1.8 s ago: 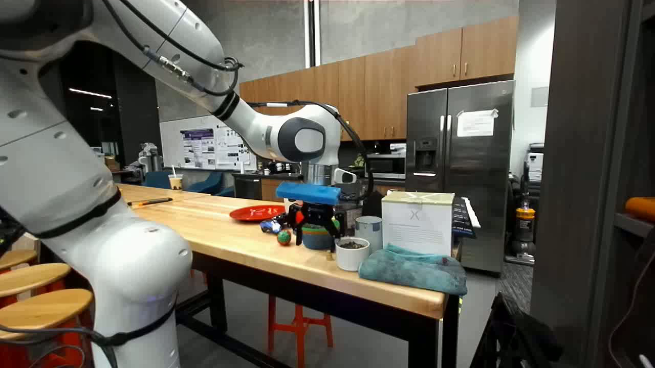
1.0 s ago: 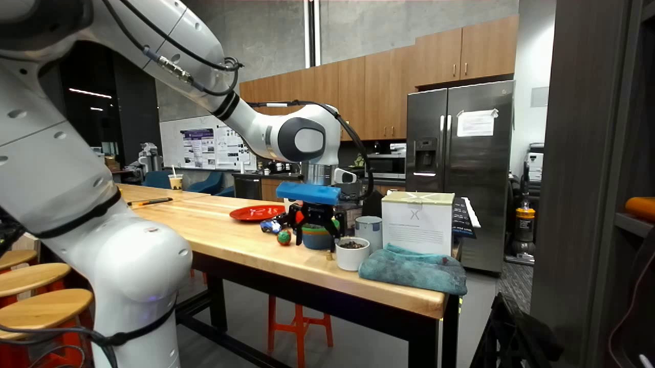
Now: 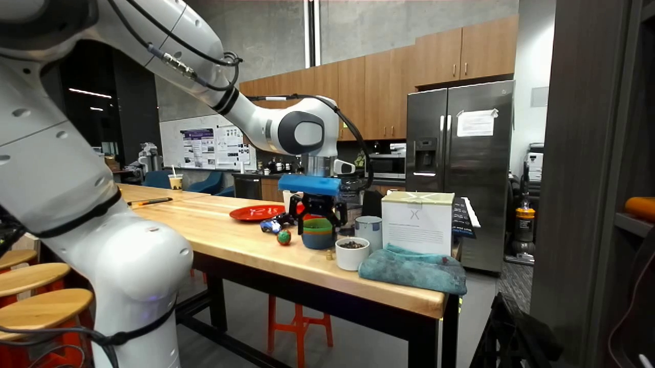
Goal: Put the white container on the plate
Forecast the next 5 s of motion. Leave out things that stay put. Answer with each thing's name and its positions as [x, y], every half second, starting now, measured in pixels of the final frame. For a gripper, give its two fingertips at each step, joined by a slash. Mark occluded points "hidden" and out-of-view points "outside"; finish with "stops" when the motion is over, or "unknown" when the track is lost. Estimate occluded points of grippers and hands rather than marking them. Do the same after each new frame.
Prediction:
gripper: [333, 241]/[302, 236] [322, 209]/[293, 207] [319, 189]/[294, 191] [309, 185]/[285, 187] [300, 179]/[277, 183] [286, 186]/[265, 190] [293, 181]/[273, 187] [294, 187]/[274, 194] [293, 199]/[273, 206] [295, 200]/[280, 206] [292, 203]/[289, 204]

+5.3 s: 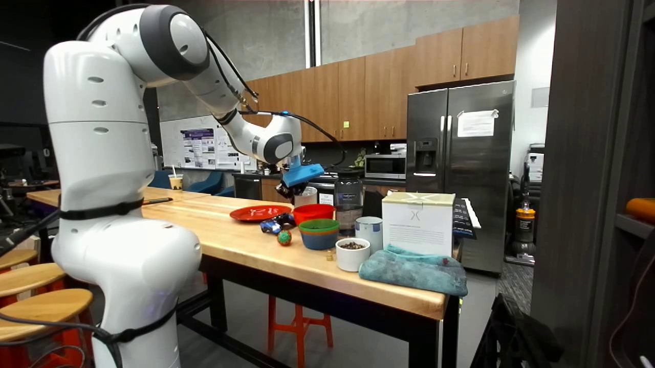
white container: [306, 201] [310, 187] [294, 174] [264, 174] [251, 189] [255, 202] [253, 202] [251, 202] [248, 201] [253, 201] [260, 202]
gripper: [294, 203]/[293, 204] [300, 187]/[298, 188] [285, 172]/[284, 173] [252, 170]/[250, 170] [241, 186]/[240, 186] [245, 198]/[243, 199] [248, 199]/[246, 199] [245, 199]/[243, 200] [238, 198]/[237, 198] [244, 198]/[242, 199] [250, 198]/[248, 199]

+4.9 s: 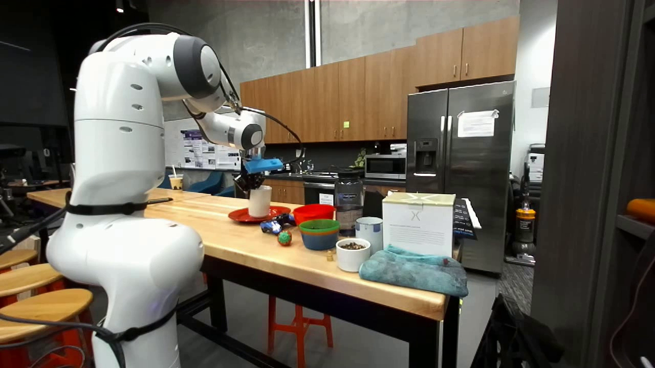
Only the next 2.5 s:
gripper: [250, 198]/[248, 198] [251, 200]/[250, 200] [256, 199]/[250, 200] [267, 193]/[250, 197] [277, 174]/[257, 178] [300, 177]/[279, 182]

